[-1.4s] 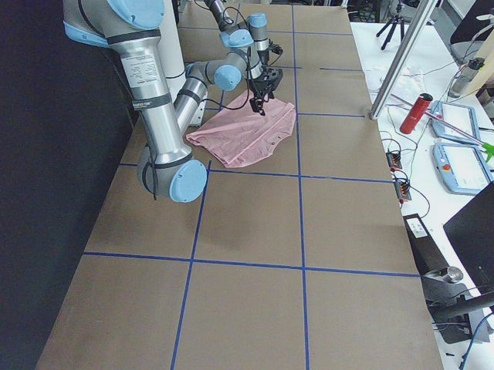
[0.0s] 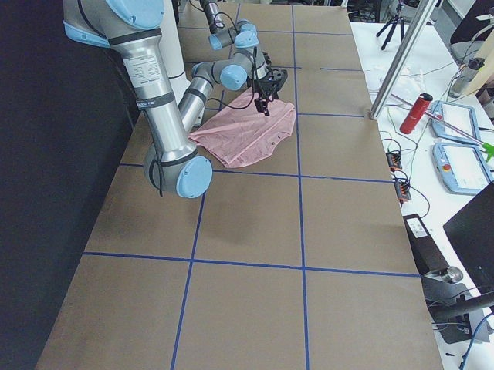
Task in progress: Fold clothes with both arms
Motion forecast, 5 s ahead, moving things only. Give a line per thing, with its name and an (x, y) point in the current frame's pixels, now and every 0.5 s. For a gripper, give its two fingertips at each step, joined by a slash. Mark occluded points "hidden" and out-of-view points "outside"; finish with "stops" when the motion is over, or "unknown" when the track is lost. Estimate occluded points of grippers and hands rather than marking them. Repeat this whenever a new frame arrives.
pink shirt: (247, 129) (251, 126) (256, 123) (260, 120) (270, 117) (281, 113) (286, 112) stops
robot's left gripper: (250, 87)/(255, 92) (252, 89)/(253, 91) (256, 85)/(256, 85) (280, 76)/(280, 76) (316, 80)/(316, 80) (325, 80)/(327, 81) (318, 71)/(321, 73) stops
robot's right gripper: (277, 100)/(268, 115) (277, 101)/(268, 116) (277, 100)/(269, 115) (277, 100)/(268, 115) (278, 102)/(270, 117) (281, 101)/(273, 116) (274, 99)/(266, 113) (254, 104)/(244, 115) (250, 113)/(240, 123) stops

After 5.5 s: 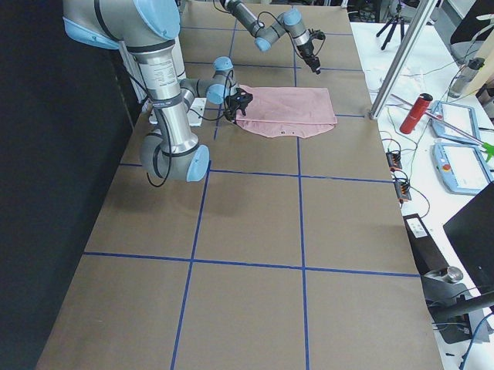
pink shirt: (286, 112) (286, 112) (286, 112) (287, 112) (287, 112) (287, 112) (287, 112) (287, 112) (287, 113) (286, 113) (276, 113)
robot's left gripper: (315, 71)/(319, 73) (315, 71)/(319, 73) (315, 71)/(319, 73) (315, 71)/(319, 73) (315, 71)/(319, 73) (304, 70)/(308, 71) (268, 71)/(272, 72) (244, 82)/(248, 84) (236, 87)/(240, 90) (238, 89)/(238, 89) (236, 76)/(236, 76)
robot's right gripper: (244, 116)/(236, 124) (243, 117)/(235, 125) (243, 118)/(236, 125) (241, 120)/(238, 124) (241, 120)/(241, 120) (242, 117)/(242, 117) (240, 117)/(240, 117) (240, 117)/(240, 117) (240, 117)/(240, 117) (240, 117)/(240, 118) (230, 111)/(230, 111)

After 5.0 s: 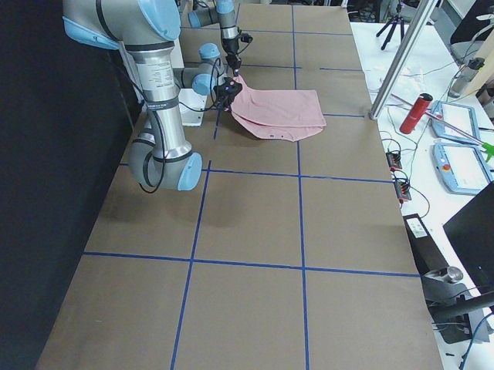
pink shirt: (276, 113) (272, 113) (277, 114) (281, 114) (283, 114) stops
robot's left gripper: (236, 76)/(237, 76) (244, 60)/(244, 60) (268, 70)/(268, 70) (283, 76)/(283, 76) (318, 75)/(319, 77) (317, 63)/(321, 67) (317, 32)/(316, 38) outside outside outside outside
robot's right gripper: (230, 111)/(230, 112) (241, 97)/(241, 97) (280, 100)/(280, 101) (294, 109)/(294, 110) (320, 120)/(317, 124) (332, 130)/(326, 144) (348, 161)/(346, 179) (358, 187)/(361, 211) (323, 215)/(329, 241) (308, 220)/(313, 247) (303, 221)/(308, 247)

